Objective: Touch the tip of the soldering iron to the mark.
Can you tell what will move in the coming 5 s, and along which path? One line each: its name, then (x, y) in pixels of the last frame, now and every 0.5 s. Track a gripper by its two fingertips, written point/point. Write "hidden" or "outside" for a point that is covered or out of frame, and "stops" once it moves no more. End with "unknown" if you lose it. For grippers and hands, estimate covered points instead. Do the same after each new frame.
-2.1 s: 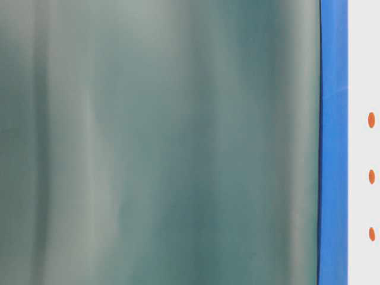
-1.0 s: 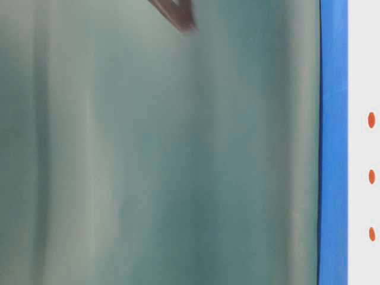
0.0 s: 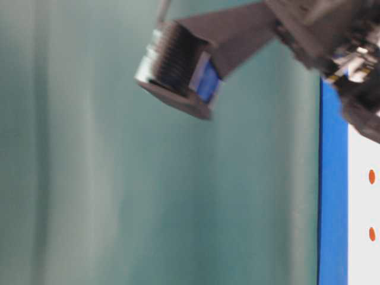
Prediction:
red-handled soldering iron: hidden hidden hidden hidden (346, 181) (307, 171) (284, 158) (252, 149) (262, 131) (269, 119) (268, 119)
black robot gripper: outside outside outside outside (376, 139)/(369, 141) (334, 131)/(327, 137) (301, 128)/(296, 133) (265, 128)/(260, 132) (272, 107)/(268, 112) (279, 95)/(274, 100) (278, 94)/(273, 100)

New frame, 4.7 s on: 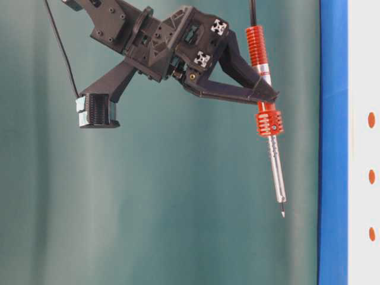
red-handled soldering iron: (268, 118) (268, 119) (306, 129) (332, 134) (350, 137) (350, 137) (350, 136) (299, 132) (256, 125) (255, 100) (257, 75)
black robot gripper: (278, 94)/(274, 100) (277, 94)/(273, 100) (314, 105)/(311, 110) (341, 109)/(338, 114) (360, 111)/(357, 116) (360, 111)/(357, 116) (361, 110)/(357, 116) (308, 107)/(305, 112) (267, 100)/(263, 105) (264, 74)/(260, 80) (266, 49)/(262, 55)

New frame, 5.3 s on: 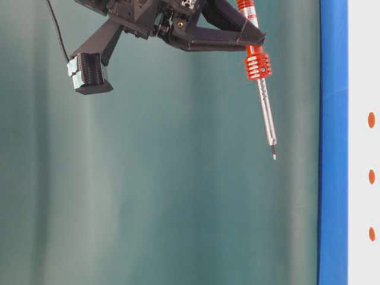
red-handled soldering iron: (257, 62) (258, 62) (272, 67) (302, 76) (340, 83) (348, 83) (348, 82) (348, 81) (300, 82) (259, 77) (251, 70)
black robot gripper: (266, 35)/(262, 42) (267, 36)/(263, 42) (280, 40)/(277, 47) (310, 50)/(306, 56) (349, 55)/(345, 62) (358, 54)/(354, 61) (358, 53)/(355, 60) (358, 52)/(354, 60) (309, 55)/(305, 61) (268, 52)/(265, 58) (260, 44)/(257, 50)

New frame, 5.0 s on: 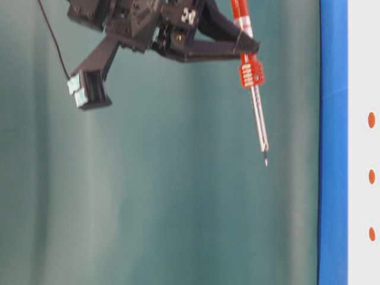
red-handled soldering iron: (251, 69) (254, 16) (257, 11) (276, 16) (295, 21) (314, 25) (325, 25) (335, 24) (346, 23) (345, 21) (311, 24)
black robot gripper: (260, 43)/(256, 50) (261, 0)/(258, 0) (264, 0)/(261, 0) (283, 0)/(279, 2) (302, 0)/(298, 4) (320, 0)/(317, 5) (332, 0)/(328, 5) (343, 0)/(339, 4) (354, 0)/(351, 4) (353, 0)/(349, 2) (320, 0)/(316, 4)

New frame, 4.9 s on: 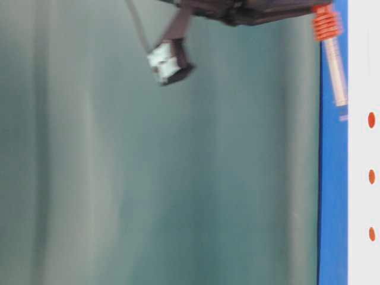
red-handled soldering iron: (327, 23) (264, 26) (271, 19) (300, 3) (342, 23) (354, 121) (372, 205) hidden hidden hidden hidden
black robot gripper: (334, 0)/(330, 3) (275, 1)/(271, 7) (277, 0)/(273, 4) outside outside (378, 70)/(371, 76) (379, 163)/(377, 166) outside outside outside outside

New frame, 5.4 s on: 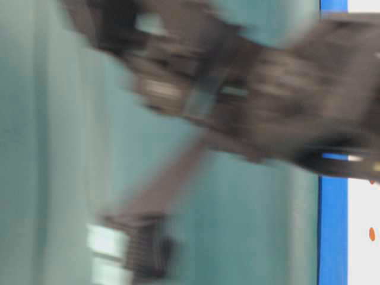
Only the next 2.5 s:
black robot gripper: outside outside (327, 168)/(323, 176) (242, 70)/(243, 63) outside outside

